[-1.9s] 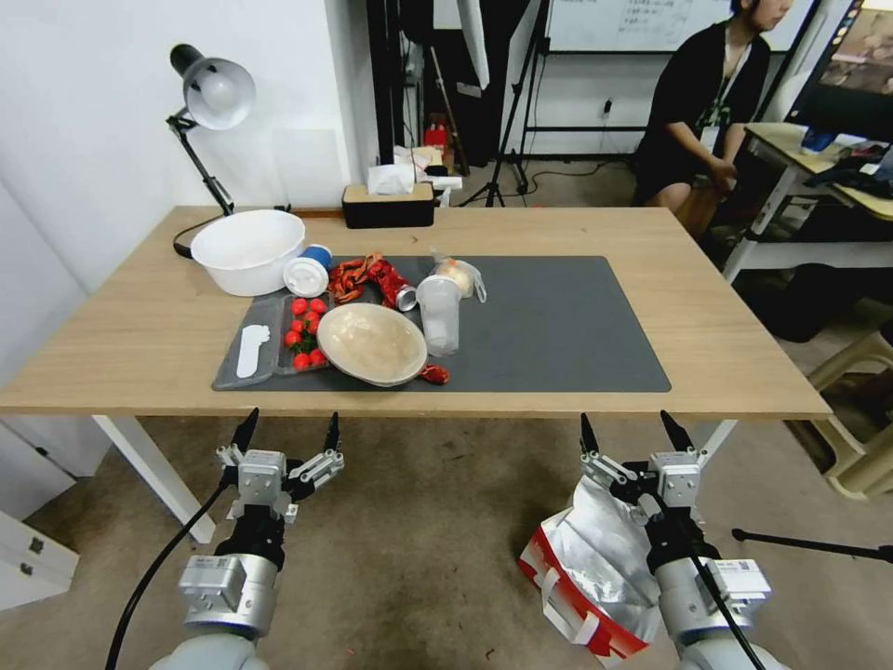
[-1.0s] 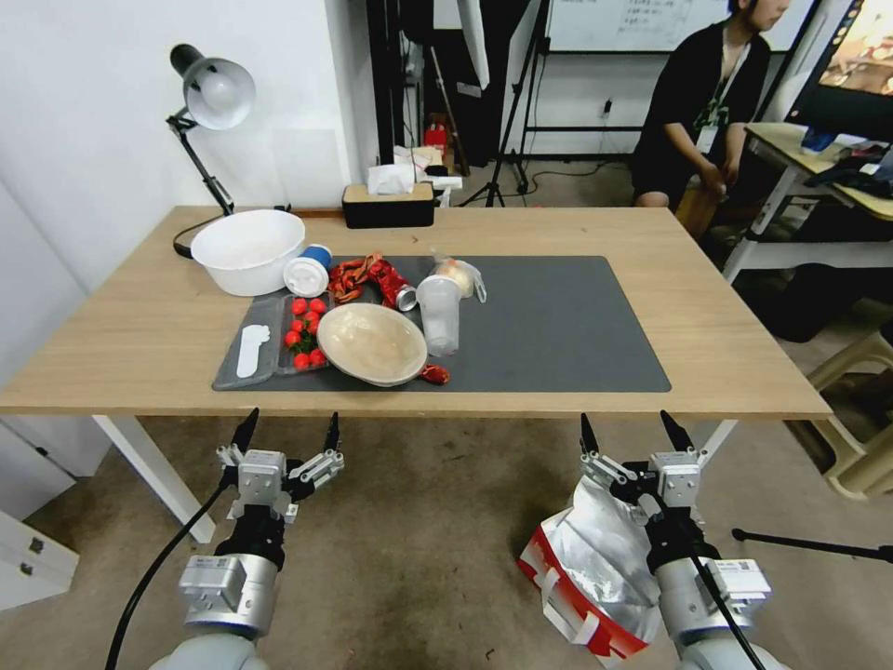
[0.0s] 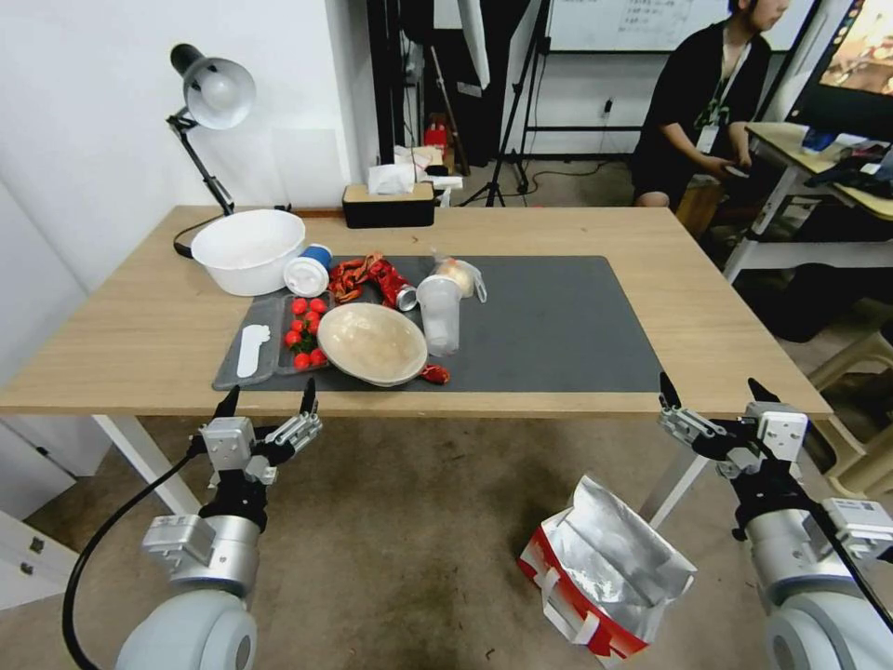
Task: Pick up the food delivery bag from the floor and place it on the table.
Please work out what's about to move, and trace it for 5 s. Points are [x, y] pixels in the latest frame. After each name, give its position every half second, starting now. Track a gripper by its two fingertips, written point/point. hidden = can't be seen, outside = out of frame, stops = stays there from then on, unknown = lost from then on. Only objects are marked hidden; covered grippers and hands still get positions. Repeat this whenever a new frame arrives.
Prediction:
red and white delivery bag: [603, 569] [603, 569] [603, 569] [607, 567] [610, 563] [613, 559] [616, 556] [620, 553] [623, 551] [626, 548] [629, 545]

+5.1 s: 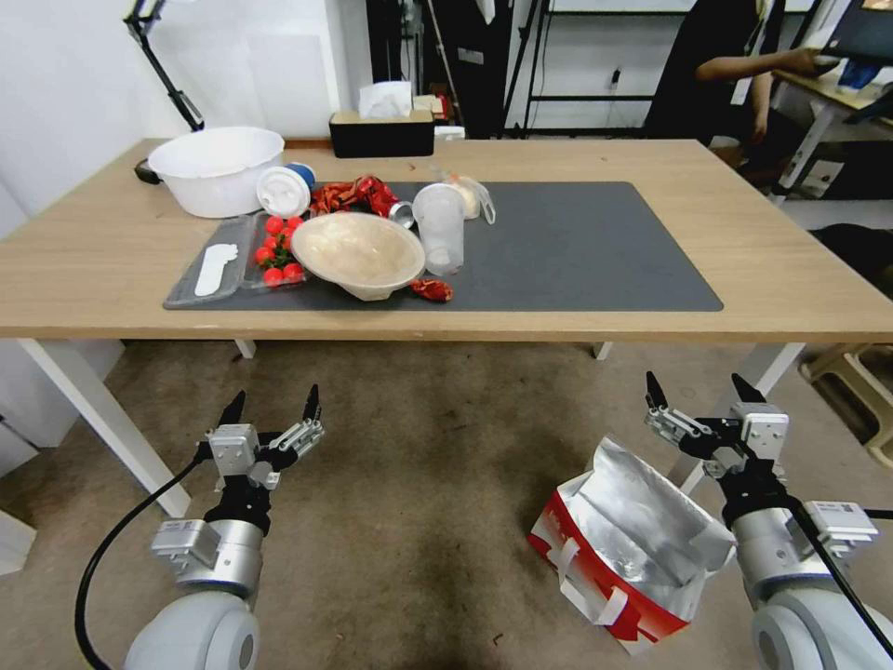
red and white delivery bag: [629, 544] [632, 541] [635, 537] [637, 533] [640, 530] [643, 525] [647, 521] [651, 517] [656, 512] stops
robot's right gripper: [734, 376]/[651, 374] [733, 374]/[650, 372] [732, 375]/[650, 373] [731, 374]/[649, 373] [731, 375]/[649, 374] [730, 375]/[648, 374] [728, 376]/[647, 374] [728, 375]/[647, 374] [728, 375]/[647, 374] [726, 375]/[645, 374] [712, 375]/[633, 383]

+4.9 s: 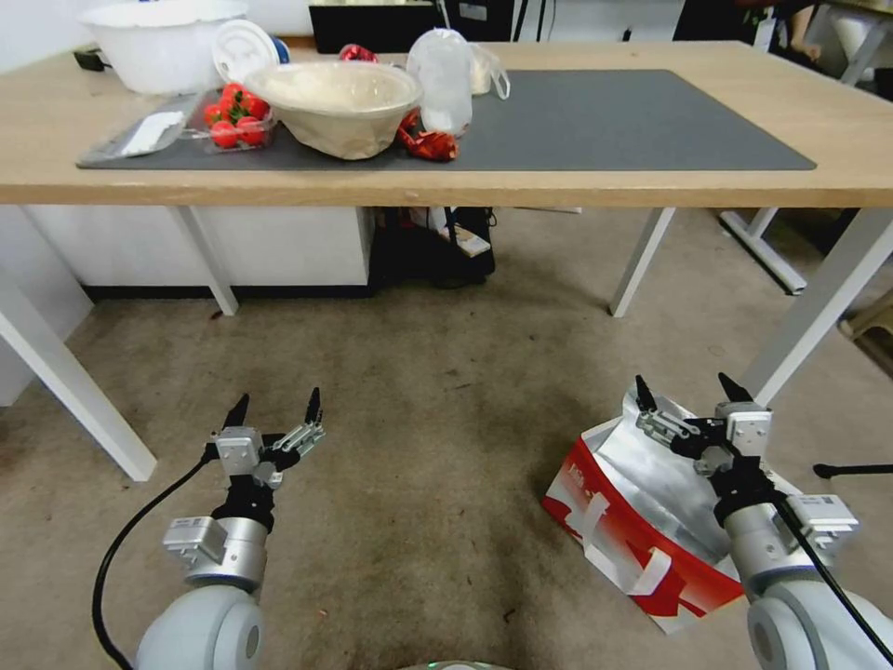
red and white delivery bag: [661, 508] [661, 508] [661, 508] [661, 508] [662, 508] [662, 506] [652, 500] [613, 505] [580, 527] [582, 538] [584, 541]
robot's right gripper: [718, 376]/[638, 379] [715, 392]/[651, 417] [720, 396]/[673, 429] [708, 392]/[664, 424] [678, 395]/[653, 415] [657, 419]/[653, 422] [639, 413]/[639, 413] [590, 391]/[589, 391] [564, 396]/[564, 396] [555, 403]/[555, 403] [556, 407]/[556, 408]

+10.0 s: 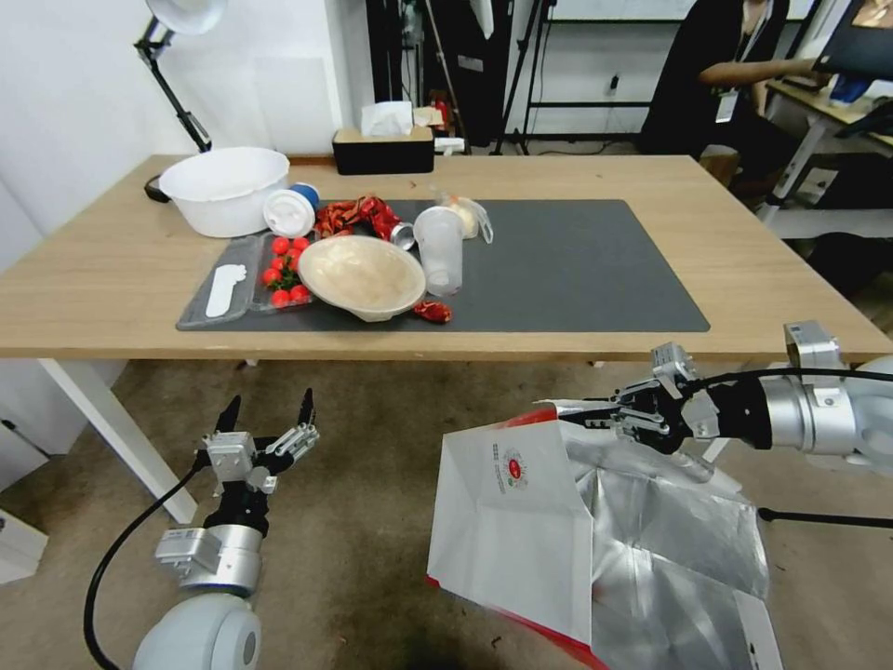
red and white delivery bag: [593, 551] [593, 551] [593, 552] [593, 553] [593, 553] [593, 553] [589, 550] [582, 526] [569, 455] [604, 288] [644, 246]
robot's right gripper: [560, 416]/[560, 416] [560, 417]/[560, 417] [560, 418]/[560, 419] [560, 419]/[560, 419] [560, 419]/[560, 420] [560, 420]/[560, 420] [558, 420]/[558, 421] [555, 390]/[555, 390] [567, 292]/[567, 292] [667, 88]/[667, 88] [713, 86]/[713, 86]

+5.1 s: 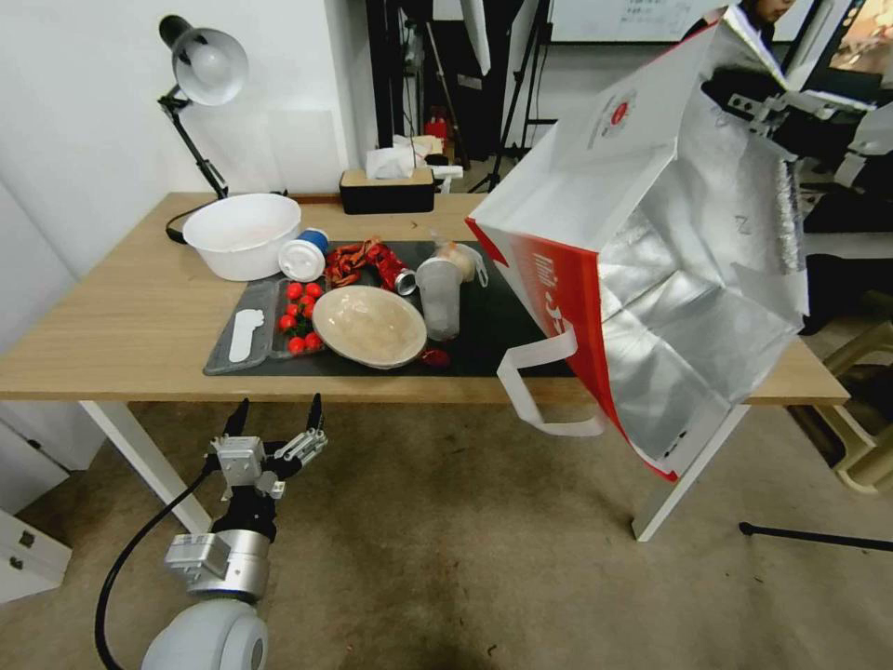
red and white delivery bag: [652, 244] [650, 242] [649, 239] [646, 241] [643, 241] [639, 230] [628, 219] [609, 218] [594, 221] stops
robot's right gripper: [712, 90]/[712, 90] [741, 111]/[741, 111] [737, 170]/[736, 170] [740, 188]/[740, 188] [735, 174]/[735, 174] [758, 168]/[739, 156] [796, 139]/[748, 113] [801, 106]/[756, 78] [761, 82]/[737, 74] [623, 264]/[571, 306] [691, 366]/[621, 378]

